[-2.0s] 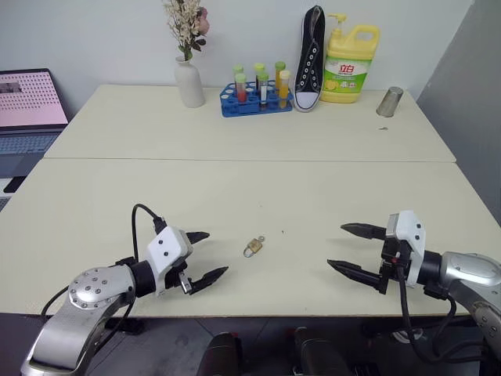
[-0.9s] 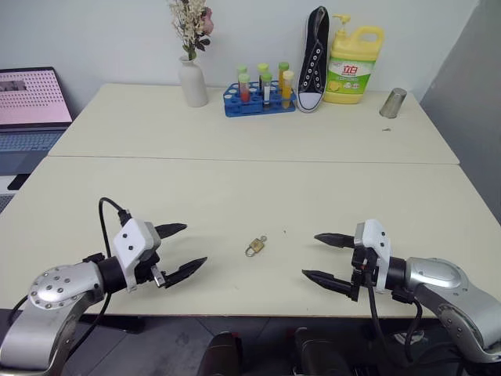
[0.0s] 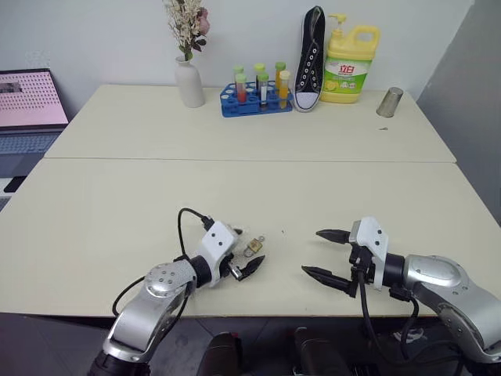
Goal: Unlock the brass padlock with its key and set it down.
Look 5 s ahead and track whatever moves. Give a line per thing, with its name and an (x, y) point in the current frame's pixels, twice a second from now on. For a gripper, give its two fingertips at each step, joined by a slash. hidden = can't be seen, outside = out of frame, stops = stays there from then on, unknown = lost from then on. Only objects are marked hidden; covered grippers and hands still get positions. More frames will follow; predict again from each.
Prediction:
brass padlock: (253, 248) (254, 248) (264, 223) (276, 204) (277, 215) (279, 225) (280, 233) (281, 235) (281, 237) (277, 240) (278, 240)
small silver key: (261, 240) (261, 240) (273, 214) (287, 197) (289, 209) (291, 222) (293, 233) (294, 235) (293, 237) (289, 240) (290, 240)
left gripper: (243, 231)/(265, 255) (246, 239)/(263, 251) (261, 215)/(273, 226) (277, 196)/(284, 208) (280, 206)/(283, 219) (283, 217)/(282, 230) (285, 226)/(282, 238) (286, 228)/(283, 240) (286, 230)/(282, 241) (283, 233)/(279, 244) (283, 232)/(279, 244)
right gripper: (315, 233)/(301, 267) (315, 234)/(301, 269) (315, 229)/(299, 263) (315, 223)/(298, 256) (305, 226)/(295, 248) (296, 229)/(292, 240) (289, 231)/(289, 233) (290, 234)/(290, 236) (290, 236)/(290, 238) (286, 239)/(286, 241) (290, 237)/(288, 243)

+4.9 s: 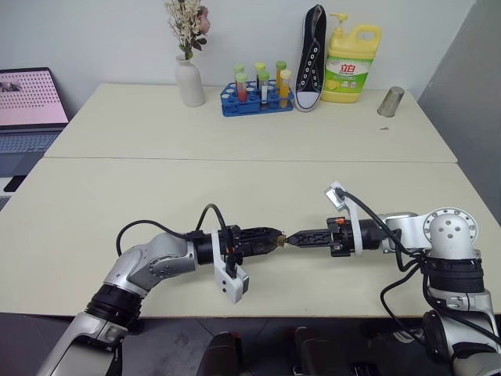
brass padlock: (277, 240) (279, 238) (280, 236) (281, 234) (283, 231) (289, 226) (290, 220) stops
left gripper: (283, 233)/(279, 244) (284, 229)/(280, 241) (284, 228)/(281, 240) (284, 226)/(282, 240) (282, 221)/(284, 246) (274, 206)/(283, 238) (272, 206)/(273, 208) (281, 213)/(281, 217) (283, 219)/(283, 222) (287, 221)/(287, 224) (289, 218)/(289, 221)
right gripper: (286, 239)/(286, 241) (299, 232)/(293, 245) (287, 230)/(283, 238) (281, 230)/(279, 234) (284, 227)/(282, 232) (290, 222)/(289, 228) (294, 216)/(293, 222) stops

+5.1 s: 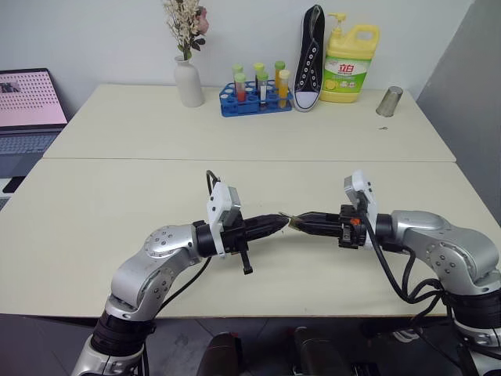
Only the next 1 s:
left gripper: (289, 218)/(289, 221) (291, 211)/(292, 213) (273, 219)/(275, 222)

